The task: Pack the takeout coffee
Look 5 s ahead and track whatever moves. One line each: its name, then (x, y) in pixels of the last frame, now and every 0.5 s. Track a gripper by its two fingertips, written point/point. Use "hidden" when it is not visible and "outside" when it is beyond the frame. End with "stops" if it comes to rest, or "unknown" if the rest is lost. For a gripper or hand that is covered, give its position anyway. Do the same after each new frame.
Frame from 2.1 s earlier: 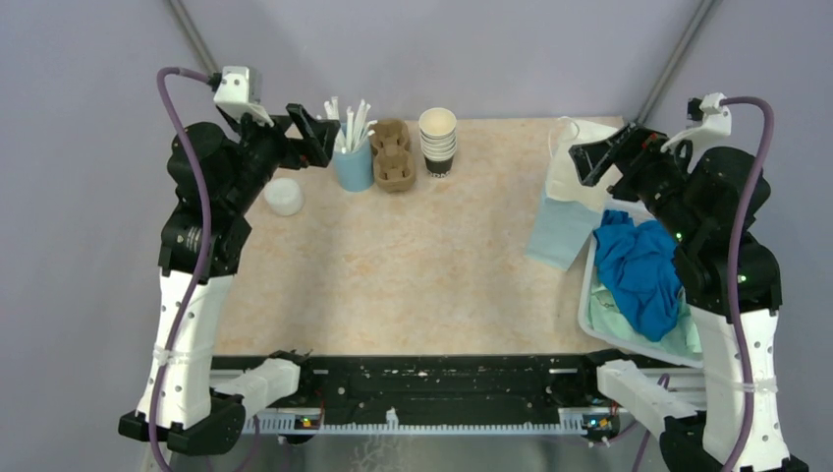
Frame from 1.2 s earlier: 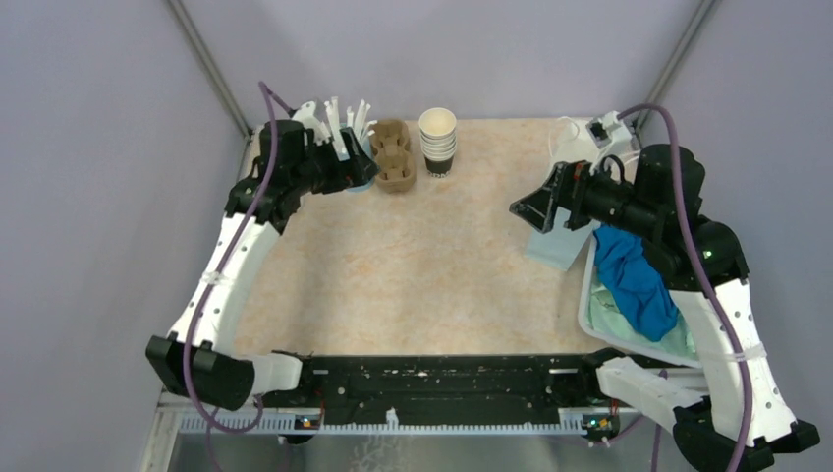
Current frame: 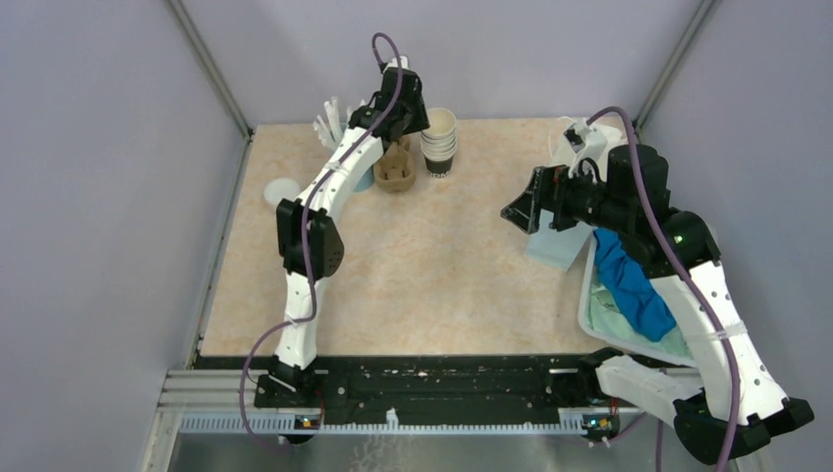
black paper coffee cup: (437, 129) (437, 129) (440, 124) (438, 106) (430, 145) (424, 270) stops
robot's left gripper: (413, 123)/(425, 120) (419, 124)/(422, 123) (422, 118)/(422, 118) (421, 97)/(421, 97) (403, 126)/(403, 126) (407, 256)/(407, 256) (391, 258)/(414, 262) (293, 213)/(320, 194) (277, 199)/(292, 185) (289, 187)/(301, 181) (300, 190)/(308, 187)
robot's right gripper: (503, 210)/(537, 202) (503, 213)/(537, 204) (503, 213)/(537, 204) (503, 212)/(536, 204) (502, 213)/(535, 205) (493, 226)/(523, 219) (495, 231)/(524, 224) (492, 234)/(521, 227) (489, 241)/(519, 233) stops

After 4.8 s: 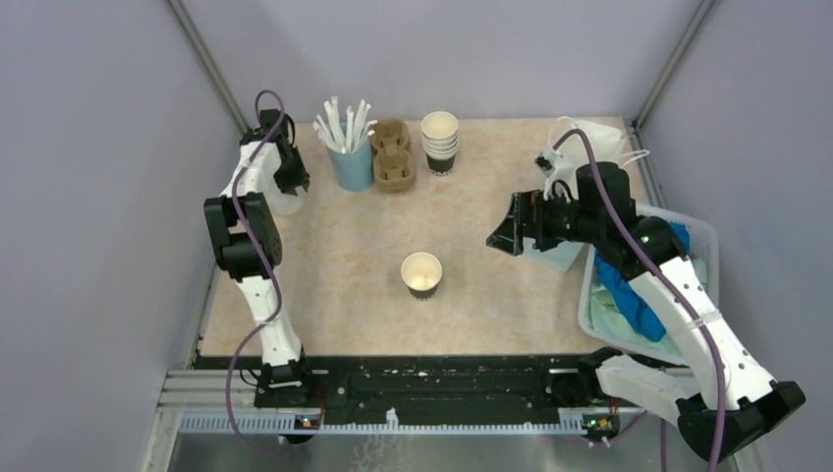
robot's left gripper: (298, 194)/(306, 191) (298, 184)/(304, 182) (298, 188)/(302, 187) (298, 189)/(301, 188) (300, 188)/(301, 188) (299, 191)/(301, 190) (299, 190)/(299, 190) (294, 192)/(300, 191) (253, 190)/(268, 186) (254, 200)/(266, 196) (259, 199)/(265, 197)

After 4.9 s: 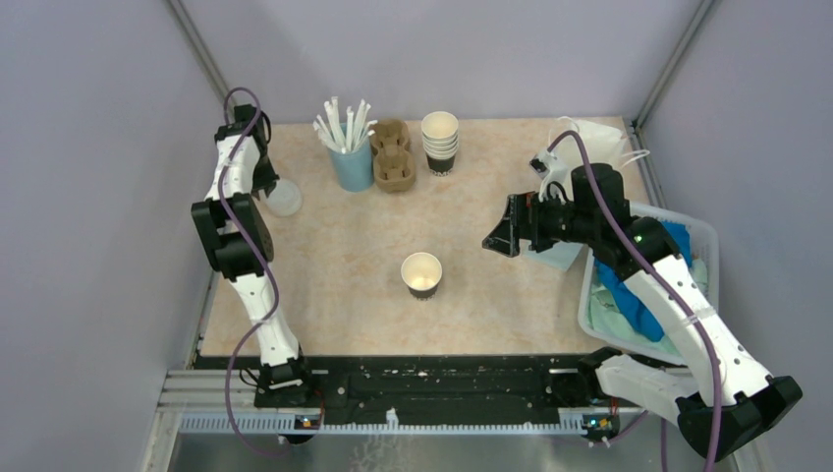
white plastic cup lid: (281, 194) (281, 194) (277, 188) (273, 181) (292, 173) (349, 162) (376, 162) (369, 170) (380, 171) stops
robot's left gripper: (259, 199)/(265, 197) (264, 200)/(267, 199) (264, 197)/(264, 197) (260, 193)/(260, 193) (267, 179)/(267, 179) (351, 172)/(351, 172) (371, 174)/(371, 174) (373, 182)/(373, 182) stops
robot's right gripper: (484, 242)/(513, 233) (484, 242)/(513, 233) (484, 242)/(513, 233) (483, 242)/(512, 233) (481, 240)/(511, 234) (418, 221)/(441, 220) (381, 187)/(384, 186) (380, 177)/(382, 176) stops

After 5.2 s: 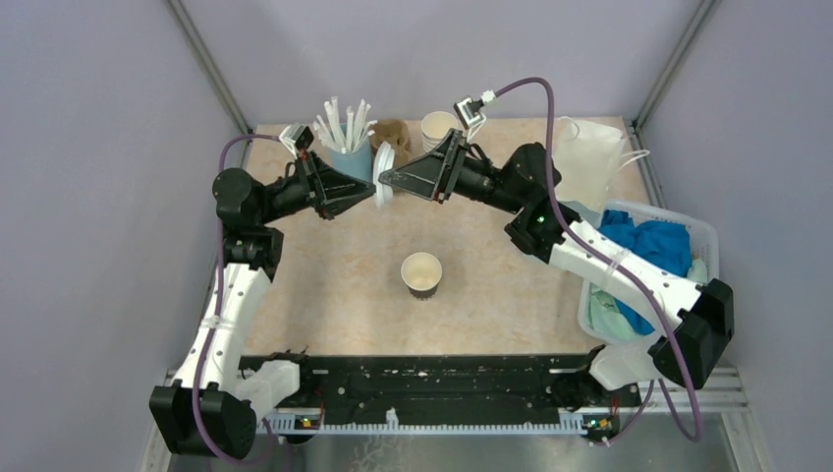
white plastic cup lid: (384, 175) (394, 190) (426, 251) (426, 276) stops
robot's left gripper: (375, 186)/(375, 186) (377, 212)/(376, 198) (358, 261)/(374, 240) (352, 265)/(371, 246) (352, 268)/(371, 248) (373, 271)/(395, 255) (396, 261)/(423, 260) (402, 265)/(423, 266) stops
robot's right gripper: (379, 176)/(382, 176) (387, 191)/(396, 192) (412, 272)/(443, 259) (416, 283)/(445, 259) (414, 280)/(442, 254) (421, 261)/(454, 246) (439, 271)/(463, 272) (432, 277)/(449, 281) (427, 271)/(443, 277) (427, 268)/(443, 273) (427, 263)/(443, 268)

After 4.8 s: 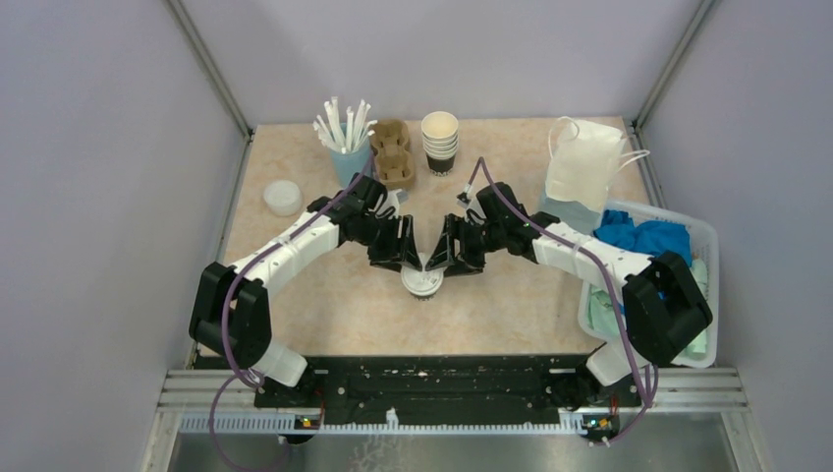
robot's right gripper: (427, 267)/(443, 273) (430, 261)/(446, 264) (431, 263)/(444, 265) (431, 260)/(441, 261) (433, 258)/(440, 259) (433, 257)/(440, 258) (435, 251)/(443, 253) (447, 262)/(456, 265) (446, 270)/(452, 271) stops

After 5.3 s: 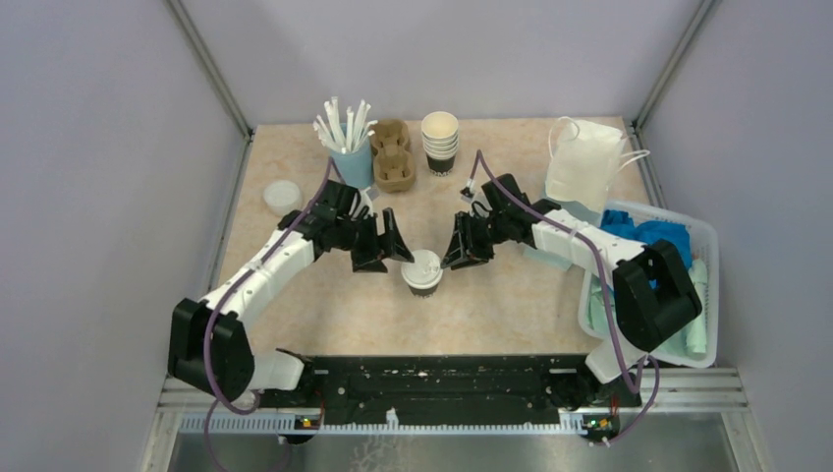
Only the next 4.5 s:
black paper coffee cup: (422, 272) (422, 272) (422, 272) (423, 272) (423, 272) (415, 258) (406, 261) (396, 264) (407, 267) (405, 267)
white plastic cup lid: (422, 269) (422, 267) (422, 267) (423, 267) (423, 267) (417, 253) (405, 255) (391, 258) (407, 261) (404, 261)
robot's left gripper: (388, 269)/(412, 259) (391, 272)/(401, 266) (394, 272)/(401, 268) (395, 274)/(402, 270) (397, 275)/(402, 272) (388, 291)/(402, 285) (382, 248)/(403, 238) (378, 251)/(402, 240) (386, 247)/(409, 236) (380, 265)/(399, 255)
robot's right gripper: (442, 265)/(450, 267) (442, 265)/(448, 266) (440, 263)/(446, 264) (440, 263)/(445, 264) (442, 265)/(447, 267) (440, 256)/(448, 258) (431, 245)/(448, 248) (415, 236)/(431, 242) (417, 248)/(433, 255) (414, 250)/(431, 258)

